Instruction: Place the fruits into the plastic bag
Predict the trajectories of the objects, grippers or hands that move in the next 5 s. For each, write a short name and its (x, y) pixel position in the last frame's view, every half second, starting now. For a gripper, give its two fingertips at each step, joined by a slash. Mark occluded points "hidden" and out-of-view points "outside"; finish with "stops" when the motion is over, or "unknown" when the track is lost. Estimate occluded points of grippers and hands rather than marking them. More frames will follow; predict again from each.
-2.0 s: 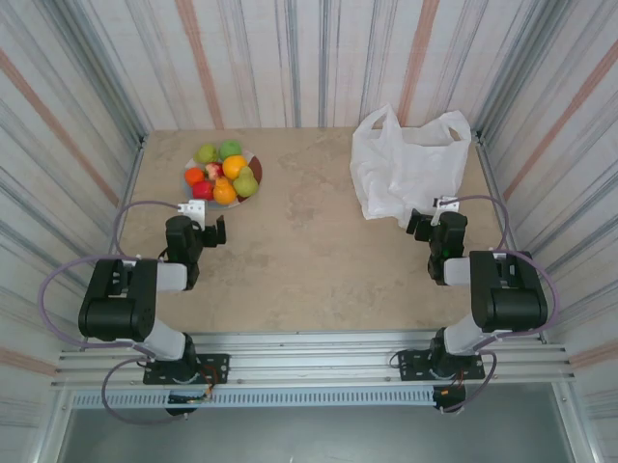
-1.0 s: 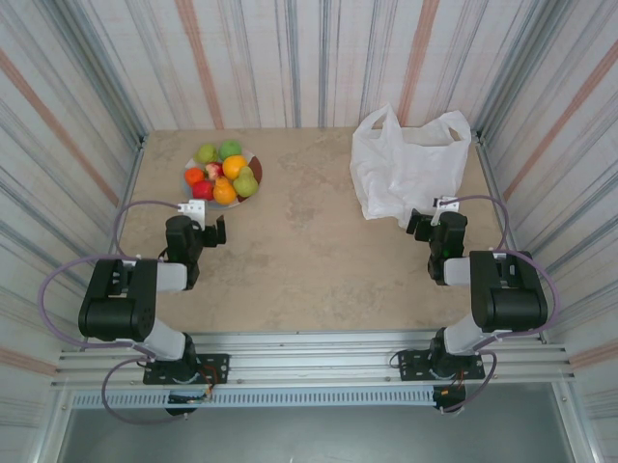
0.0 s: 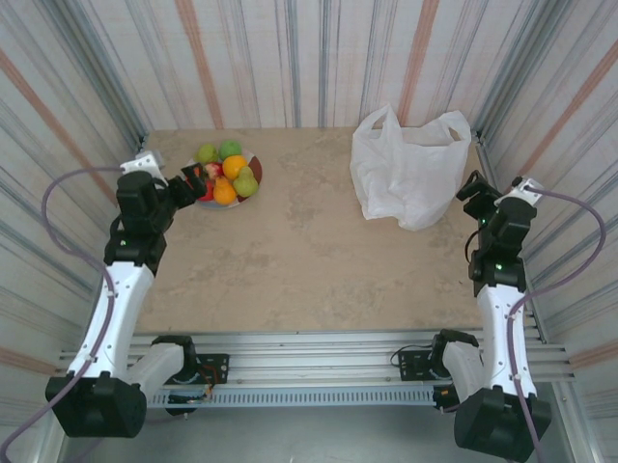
white plastic bag: (408, 171) (408, 171) (409, 174) (409, 192) (409, 210) (411, 219) (412, 220) (412, 220) (407, 215) (392, 204) (377, 214)
robot's left gripper: (168, 181)/(199, 167) (206, 172)/(231, 162) (246, 175)/(276, 177) (244, 182)/(275, 184) (236, 182)/(267, 183) (238, 182)/(268, 183) (239, 183)/(268, 183) (240, 184)/(269, 184) (239, 183)/(268, 181) (245, 183)/(275, 186) (299, 186)/(326, 207)
robot's right gripper: (475, 174)/(504, 195) (427, 173)/(456, 189) (366, 174)/(392, 176) (375, 187)/(378, 187) (397, 223)/(401, 222) (401, 193)/(430, 198) (414, 175)/(440, 191) (414, 190)/(427, 197) (418, 179)/(418, 179) (390, 163)/(390, 163) (369, 176)/(369, 176)

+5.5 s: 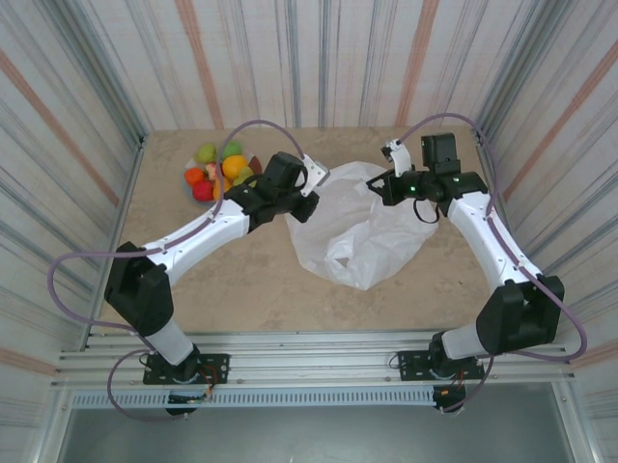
robot's left gripper: (312, 194)/(318, 199) (325, 197)/(325, 197) (324, 192)/(324, 192) (322, 190)/(322, 190) (323, 195)/(323, 195) (319, 197)/(320, 197) (299, 190)/(310, 195) (285, 176)/(311, 187) (212, 175)/(240, 169) (219, 183)/(245, 179) (232, 174)/(258, 177)
robot's right gripper: (367, 186)/(368, 186) (353, 207)/(371, 198) (336, 228)/(366, 214) (356, 214)/(374, 209) (370, 194)/(384, 191) (376, 178)/(376, 178) (380, 194)/(380, 194) (373, 204)/(373, 204) (371, 195)/(371, 195) stops

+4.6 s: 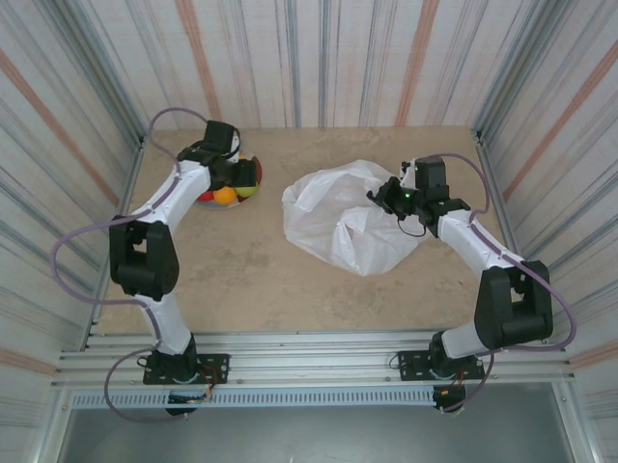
white plastic bag: (353, 217) (354, 219) (353, 219) (353, 219) (353, 219) (353, 218) (351, 219) (345, 221) (339, 222) (345, 224) (354, 227)
green pear: (245, 182) (245, 182) (245, 182) (246, 183) (246, 183) hidden (301, 240) hidden hidden hidden hidden
robot's left gripper: (227, 179)/(254, 177) (233, 174)/(258, 177) (236, 177)/(261, 182) (234, 182)/(260, 188) (236, 184)/(259, 189) (249, 181)/(271, 185) (265, 240)/(286, 246) (311, 233)/(330, 239) (333, 224)/(355, 226) (328, 220)/(353, 224) (309, 228)/(332, 237)
robot's right gripper: (368, 195)/(368, 195) (367, 196)/(367, 196) (366, 196)/(366, 196) (366, 197)/(366, 197) (365, 197)/(365, 197) (365, 196)/(365, 196) (361, 197)/(361, 197) (353, 202)/(353, 202) (342, 202)/(342, 202) (352, 205)/(352, 206) (361, 209)/(361, 209)

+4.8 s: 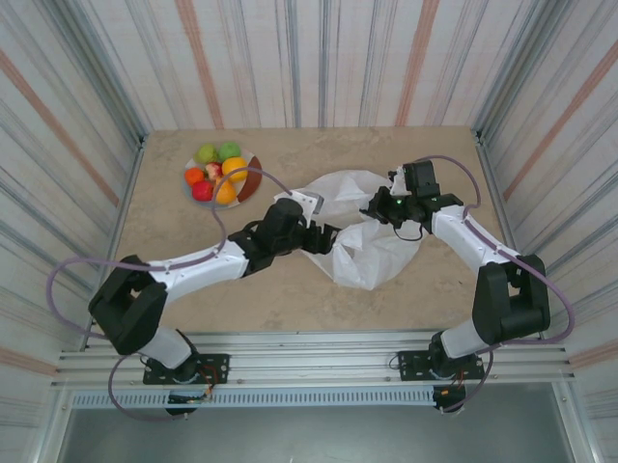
orange pear: (224, 191) (224, 191) (224, 191) (224, 191) (224, 191) (224, 191) (226, 191) (231, 192) (231, 191) (241, 196) (292, 217)
robot's left gripper: (315, 224)/(339, 232) (280, 220)/(301, 225) (216, 203)/(240, 198) (202, 192)/(230, 189) (211, 182)/(238, 179) (213, 184)/(240, 184) (219, 185)/(245, 186) (221, 191)/(247, 193) (223, 194)/(245, 196) (220, 192)/(243, 190) (284, 214)/(306, 222)

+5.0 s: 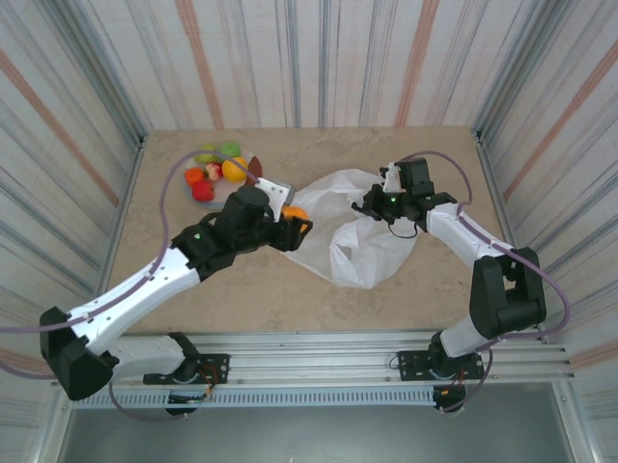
orange pear: (295, 218) (311, 232) hidden (337, 220) hidden (332, 226) stops
robot's left gripper: (287, 216)/(309, 224) (309, 241)/(330, 247) (312, 228)/(334, 231) (322, 214)/(346, 216) (321, 213)/(349, 216) (309, 213)/(334, 219) (306, 209)/(325, 217) (292, 200)/(309, 206) (195, 178)/(215, 163) (185, 180)/(212, 167) (191, 193)/(217, 185)

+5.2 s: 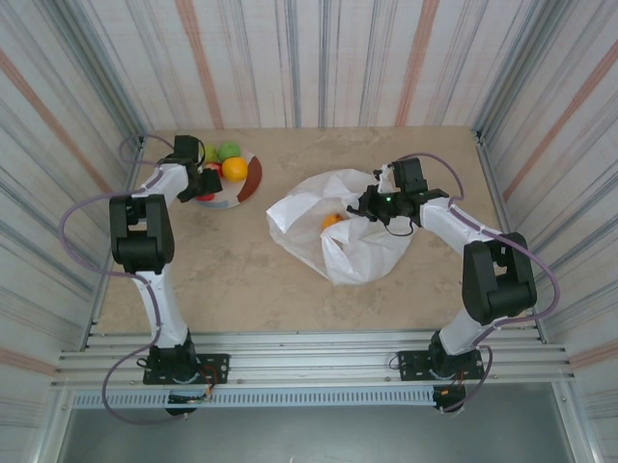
red apple: (204, 190) (206, 189) (210, 196) (242, 180) (307, 218) (313, 216) (319, 214) (330, 204) (332, 202) (325, 205) (317, 209)
robot's left gripper: (193, 195)/(217, 187) (195, 193)/(214, 187) (200, 200)/(216, 193) (230, 182)/(247, 178) (295, 214)/(312, 219) (299, 238)/(317, 244) (306, 221)/(326, 225) (319, 203)/(340, 204) (318, 200)/(346, 203) (317, 204)/(344, 210) (307, 220)/(330, 227)
robot's right gripper: (348, 209)/(348, 209) (348, 210)/(348, 210) (348, 210)/(348, 210) (347, 209)/(347, 209) (345, 209)/(345, 209) (345, 208)/(345, 208) (341, 204)/(341, 205) (341, 199)/(341, 199) (344, 198)/(344, 198) (351, 199)/(351, 199) (351, 200)/(351, 200)

